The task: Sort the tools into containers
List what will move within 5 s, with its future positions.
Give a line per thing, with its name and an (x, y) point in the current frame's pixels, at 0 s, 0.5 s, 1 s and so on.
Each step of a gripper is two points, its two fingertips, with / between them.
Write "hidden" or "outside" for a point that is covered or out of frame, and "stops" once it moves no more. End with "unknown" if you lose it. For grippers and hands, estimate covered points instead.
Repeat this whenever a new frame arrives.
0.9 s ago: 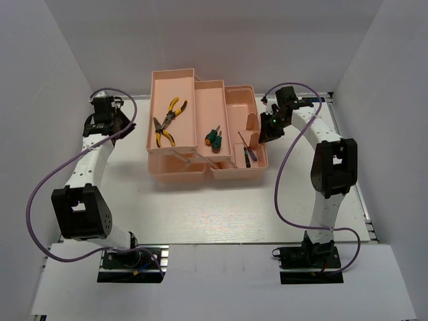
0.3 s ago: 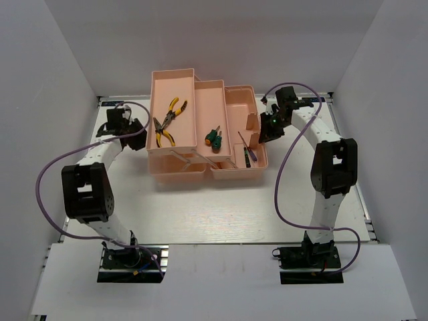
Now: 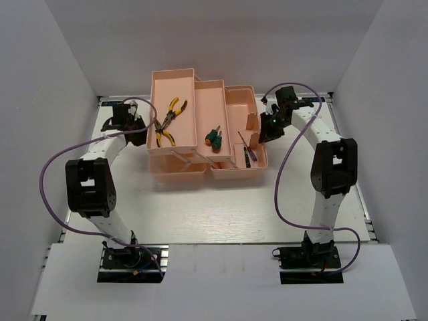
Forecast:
pink cantilever toolbox: (205, 128) (206, 127) (207, 126) (209, 124) (210, 122) (211, 121) (211, 120) stops
yellow-handled pliers: (175, 111) (177, 110) (183, 107) (188, 105) (195, 103) (197, 102) (198, 102) stops
yellow-handled long-nose pliers: (163, 133) (166, 131) (173, 129) (177, 126) (184, 124) (185, 123) (186, 122) (187, 122) (187, 123) (190, 124) (190, 124)
stubby green screwdriver: (212, 136) (214, 135) (218, 133) (221, 131) hidden (231, 131) (231, 130) (232, 130) stops
stubby green screwdriver: (217, 142) (219, 141) (223, 140) (226, 138) hidden (233, 137) (234, 136) (235, 136) stops
robot's left gripper: (154, 140)/(154, 140) (153, 138)/(153, 138) (152, 130)/(152, 130) (155, 125)/(155, 125) (157, 117)/(157, 117) (159, 116)/(159, 116) (160, 116)/(160, 116) (160, 116)/(160, 116) (156, 116)/(164, 113) (133, 138)/(135, 137) (164, 142)/(165, 141)
robot's right gripper: (260, 143)/(261, 143) (254, 144)/(261, 143) (259, 138)/(261, 137) (229, 153)/(228, 144) (197, 174)/(194, 162) (181, 174)/(180, 163) (180, 167)/(179, 157) (176, 165)/(176, 155) (176, 161)/(176, 161) (181, 162)/(181, 162) (181, 163)/(181, 162)

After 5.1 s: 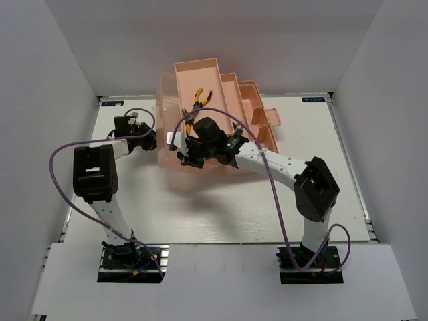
pink cantilever toolbox: (214, 120) (215, 118) (216, 118) (216, 116) (225, 114) (239, 120) stops
yellow-handled pliers: (201, 101) (206, 99) (207, 100) (211, 100) (224, 103) hidden hidden hidden hidden hidden hidden
yellow-handled long-nose pliers: (191, 124) (197, 121) (198, 121) (202, 121) (213, 123) hidden hidden hidden hidden hidden hidden
robot's left gripper: (166, 142)/(167, 140) (170, 137)/(171, 135) (170, 136)/(172, 133) (171, 126)/(172, 123) (186, 105)/(188, 102) (228, 119)/(230, 118) (206, 111)/(213, 107) (209, 144)/(213, 143) (205, 146)/(212, 145) (185, 133)/(193, 131) (174, 136)/(193, 133)
robot's right gripper: (181, 163)/(181, 162) (177, 160)/(178, 140) (259, 85)/(259, 85) (274, 140)/(274, 140) (268, 143)/(268, 143) (268, 142)/(268, 142) (279, 132)/(290, 130) (267, 112)/(277, 109) (266, 115)/(275, 112) (268, 132)/(277, 129) (275, 132)/(290, 128)

